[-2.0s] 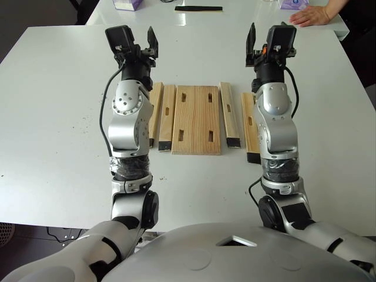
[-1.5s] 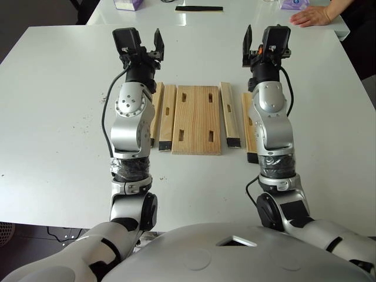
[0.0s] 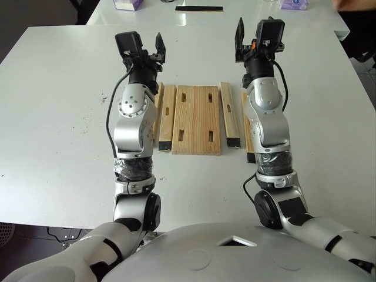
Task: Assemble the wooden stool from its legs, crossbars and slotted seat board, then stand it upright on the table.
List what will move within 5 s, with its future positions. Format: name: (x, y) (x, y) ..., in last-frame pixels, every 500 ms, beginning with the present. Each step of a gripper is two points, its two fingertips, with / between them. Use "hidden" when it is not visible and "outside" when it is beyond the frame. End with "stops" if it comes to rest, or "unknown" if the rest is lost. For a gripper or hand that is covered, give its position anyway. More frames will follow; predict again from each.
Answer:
short wooden crossbar with two black ends: hidden (142, 107) (142, 107) (142, 108) (143, 108) (140, 106) (136, 103) hidden (204, 28) (213, 42) (215, 37)
left gripper: (130, 33)/(159, 32) (106, 59)/(130, 62) (120, 107)/(141, 111) (125, 112)/(145, 116) (129, 116)/(146, 120) (129, 114)/(142, 117) (137, 69)/(149, 69) (164, 21)/(177, 24) (182, 47)/(193, 55) (190, 61)/(197, 72) (182, 69)/(194, 80)
right gripper: (241, 17)/(270, 16) (241, 29)/(270, 29) (248, 34)/(276, 34) (248, 40)/(276, 40) (249, 44)/(276, 44) (250, 47)/(276, 47) (235, 35)/(256, 34) (219, 8)/(235, 6) (226, 0)/(242, 0) (222, 0)/(237, 0) (231, 0)/(245, 0)

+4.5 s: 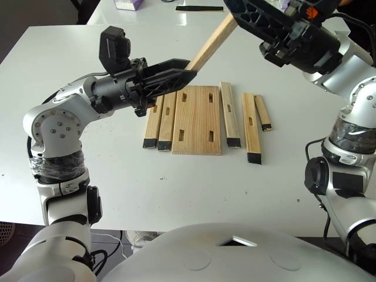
short wooden crossbar with two black ends: (213, 42) (215, 37) (258, 51) (258, 84) (258, 110) stops
left gripper: (190, 61)/(197, 72) (182, 69)/(194, 80) (142, 44)/(153, 40) (153, 28)/(168, 24) (163, 16)/(180, 12) (161, 15)/(181, 12) (160, 15)/(182, 13) (160, 15)/(182, 13) (160, 16)/(183, 15) (161, 15)/(184, 14) (152, 19)/(174, 17)
right gripper: (222, 0)/(237, 0) (231, 0)/(245, 0) (253, 40)/(260, 28) (252, 78)/(255, 66) (250, 109)/(251, 97) (249, 111)/(252, 98) (248, 114)/(253, 98) (241, 105)/(249, 88) (224, 78)/(238, 62) (229, 65)/(244, 49) (227, 103)/(241, 90)

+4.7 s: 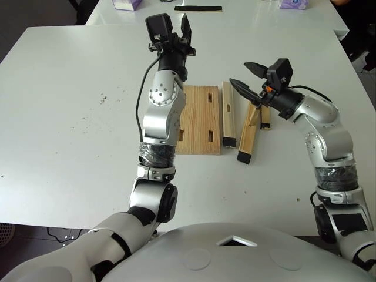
short wooden crossbar with two black ends: (256, 111) (256, 111) (256, 111) (255, 110) (254, 108) (251, 106) (248, 95) (247, 63) (246, 30) (247, 8) (253, 14)
pale slotted wooden leg: (229, 115) (229, 115) (229, 115) (229, 113) (228, 113) (224, 112) stops
slotted wooden leg: (251, 129) (251, 129) (251, 129) (250, 127) (249, 125) (245, 122) (239, 113) (230, 85) (220, 57) (211, 38) (204, 43)
left gripper: (162, 15)/(185, 13) (142, 23)/(164, 20) (137, 25)/(158, 21) (154, 31)/(174, 26) (157, 31)/(179, 25) (165, 32)/(186, 25) (176, 32)/(196, 26) (186, 20)/(203, 18) (195, 8)/(210, 10) (201, 0)/(215, 3) (199, 0)/(214, 3)
right gripper: (229, 78)/(244, 63) (225, 126)/(239, 112) (231, 146)/(248, 135) (238, 139)/(257, 130) (244, 141)/(263, 132) (245, 140)/(262, 132) (242, 132)/(257, 125) (238, 114)/(252, 103) (234, 96)/(247, 81) (231, 85)/(243, 67) (231, 94)/(241, 75)

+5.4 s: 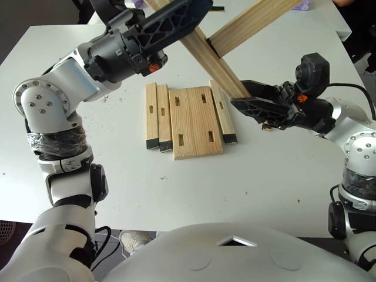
short wooden crossbar with two black ends: (257, 18) (243, 22) (193, 64) (190, 99) (196, 116) (200, 126) stops
slotted wooden leg: (199, 46) (190, 47) (148, 72) (150, 100) (159, 112) (163, 121) (164, 120) (164, 118) (164, 121) (163, 125) (163, 125)
left gripper: (197, 0)/(213, 2) (188, 5)/(203, 7) (159, 49)/(167, 60) (166, 83)/(170, 98) (176, 99)/(178, 117) (182, 112)/(182, 131) (184, 112)/(183, 131) (179, 107)/(179, 126) (150, 98)/(158, 113) (120, 89)/(137, 101) (123, 101)/(140, 110)
right gripper: (230, 101)/(240, 81) (230, 95)/(236, 77) (259, 75)/(274, 68) (257, 76)/(273, 69) (250, 81)/(266, 73) (240, 93)/(254, 86) (236, 97)/(251, 90) (235, 98)/(251, 92) (240, 101)/(255, 97) (244, 105)/(259, 103) (244, 105)/(259, 103)

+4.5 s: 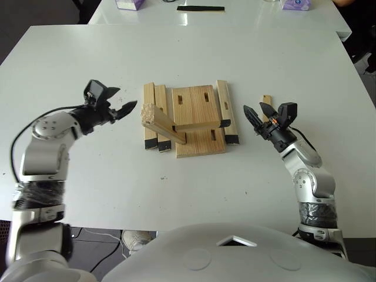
slotted wooden leg: (150, 116) (148, 116) (146, 115) (143, 115) (144, 115) (145, 115) (134, 99) (129, 62) (157, 29) (181, 11) (192, 17)
left gripper: (120, 89)/(137, 101) (123, 101)/(140, 110) (126, 113)/(142, 118) (129, 126)/(144, 127) (132, 126)/(147, 128) (135, 127)/(149, 130) (127, 113)/(141, 114) (122, 74)/(137, 74) (148, 29)/(165, 40) (166, 9)/(183, 29) (167, 24)/(184, 49)
right gripper: (244, 105)/(259, 103) (244, 105)/(259, 103) (243, 105)/(259, 104) (243, 105)/(259, 104) (241, 107)/(257, 106) (239, 109)/(254, 108) (243, 103)/(259, 102) (247, 74)/(264, 74) (234, 28)/(251, 28) (223, 0)/(240, 0) (218, 0)/(234, 0)

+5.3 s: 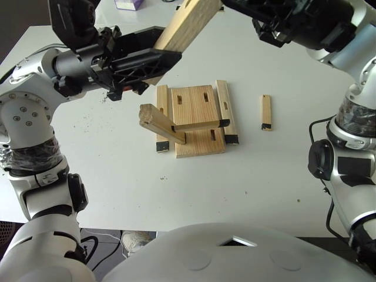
short wooden crossbar with two black ends: (201, 125) (201, 125) (201, 125) (201, 125) (201, 125) (201, 125) (201, 125) (206, 125) (208, 122) (201, 115) (197, 113)
slotted wooden leg: (194, 21) (198, 22) (207, 27) (233, 18) (259, 54) (246, 104) (249, 111) (251, 108) (247, 111) (239, 109) (236, 107)
slotted wooden seat board: (197, 121) (197, 121) (197, 121) (197, 121) (197, 121) (197, 121) (198, 121) (202, 121) (206, 119) (204, 113) (201, 112)
slotted wooden leg: (162, 125) (162, 125) (162, 125) (162, 125) (162, 125) (162, 125) (162, 125) (168, 125) (170, 121) (167, 112) (161, 108)
left gripper: (166, 28)/(182, 55) (170, 31)/(186, 58) (173, 40)/(186, 67) (155, 51)/(166, 69) (110, 47)/(127, 51) (115, 69)/(132, 59) (111, 71)/(127, 60) (106, 55)/(126, 46) (94, 0)/(129, 2) (165, 0)/(202, 15) (198, 34)/(225, 62)
right gripper: (216, 0)/(231, 0) (214, 0)/(228, 0) (213, 0)/(227, 0) (241, 11)/(251, 7) (235, 67)/(240, 45) (231, 114)/(232, 97) (233, 122)/(233, 104) (237, 120)/(236, 102) (233, 123)/(232, 106) (224, 120)/(226, 103) (221, 117)/(223, 101)

